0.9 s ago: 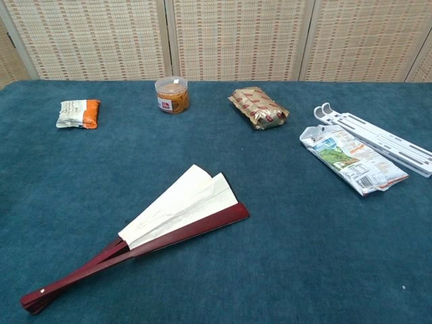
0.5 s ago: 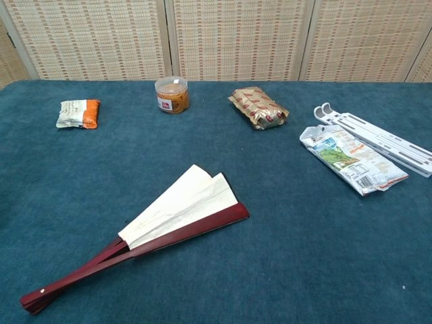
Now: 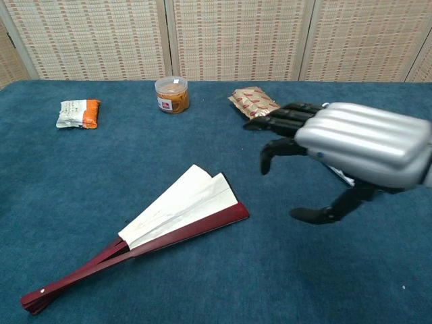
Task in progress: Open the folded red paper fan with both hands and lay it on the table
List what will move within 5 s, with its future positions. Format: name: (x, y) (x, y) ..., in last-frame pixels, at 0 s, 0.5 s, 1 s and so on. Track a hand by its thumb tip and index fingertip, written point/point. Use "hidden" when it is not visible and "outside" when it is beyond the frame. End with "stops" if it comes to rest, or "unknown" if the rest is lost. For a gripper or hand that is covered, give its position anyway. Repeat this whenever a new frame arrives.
red paper folding fan: (154, 227) (154, 227) (154, 227) (154, 227) (143, 225) (140, 197) (108, 114) (86, 54) (86, 39) (81, 27) (91, 34)
right robot hand: (292, 213)/(264, 173) (229, 238)/(205, 204) (213, 239)/(191, 209) (205, 242)/(191, 221) (197, 220)/(183, 210) (167, 150)/(163, 144) (140, 82)/(134, 73) outside outside outside outside
left robot hand: outside outside outside outside outside outside outside (27, 147)/(31, 120) (50, 106)/(50, 89) (49, 76)/(47, 63) (57, 68)/(50, 57)

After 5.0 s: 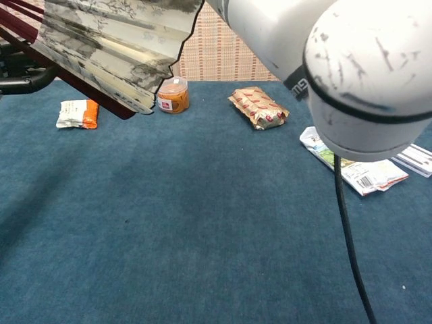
red paper folding fan: (91, 34) (89, 34) (98, 42) (112, 44) (124, 44) (127, 57) (126, 81) (59, 165) (70, 190) (66, 201) (66, 201)
right robot hand: outside outside outside outside outside outside (230, 14)/(225, 5) (267, 100)/(248, 0) (297, 120)/(263, 18) (332, 144)/(296, 57) (431, 132)/(414, 40)
left robot hand: (57, 68)/(50, 57) (49, 73)/(43, 61) (38, 62)/(30, 53) (34, 62)/(28, 48) (21, 51)/(12, 39) (17, 65)/(14, 49) (16, 99)/(11, 70) (4, 103)/(22, 82) (7, 135)/(28, 119) outside outside

